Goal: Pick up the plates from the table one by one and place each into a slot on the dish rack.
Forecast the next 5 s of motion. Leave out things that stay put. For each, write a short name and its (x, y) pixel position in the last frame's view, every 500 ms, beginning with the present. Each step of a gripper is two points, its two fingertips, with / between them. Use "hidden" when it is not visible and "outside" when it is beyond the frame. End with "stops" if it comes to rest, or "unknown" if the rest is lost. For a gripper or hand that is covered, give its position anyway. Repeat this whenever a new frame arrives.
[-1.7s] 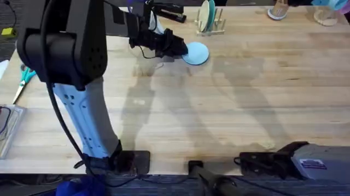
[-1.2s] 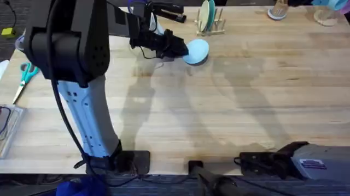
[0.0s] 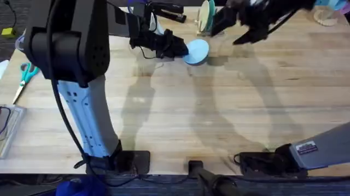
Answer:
light blue plate: (196, 51) (196, 51) (196, 51) (196, 51) (196, 51) (196, 51) (195, 51) (195, 51) (194, 47) (192, 40) (195, 29)
robot's left gripper: (187, 52)/(187, 52) (187, 52)/(187, 52) (187, 52)/(187, 52) (187, 52)/(187, 52) (187, 52)/(187, 52) (187, 52)/(187, 52) (187, 52)/(187, 52) (187, 52)/(187, 52) (180, 48)/(180, 48) (168, 30)/(168, 30) (155, 25)/(156, 24)
robot's right gripper: (214, 35)/(234, 42) (204, 47)/(220, 55) (199, 47)/(213, 58) (196, 41)/(209, 54) (192, 39)/(204, 53) (195, 46)/(202, 54) (197, 52)/(200, 55) (197, 52)/(198, 53) (197, 49)/(197, 50) (195, 45)/(195, 45) (197, 29)/(197, 29)

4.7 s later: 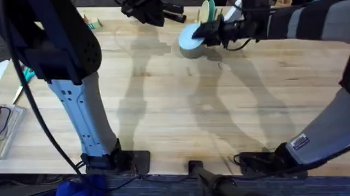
light blue plate: (191, 36) (198, 23) (207, 14) (215, 4) (223, 0) (230, 0) hidden hidden (225, 0) (222, 4) (218, 13)
robot's left gripper: (162, 22)/(162, 22) (146, 25)/(150, 23) outside outside (84, 17)/(123, 16) stops
robot's right gripper: (195, 38)/(195, 38) (202, 25)/(202, 25) (207, 3)/(207, 3) outside outside outside outside outside outside outside (223, 7)/(223, 7)

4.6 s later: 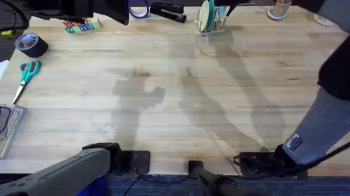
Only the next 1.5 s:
light blue plate: (221, 5) (218, 15) stops
robot's right gripper: outside (223, 7)/(223, 7) stops

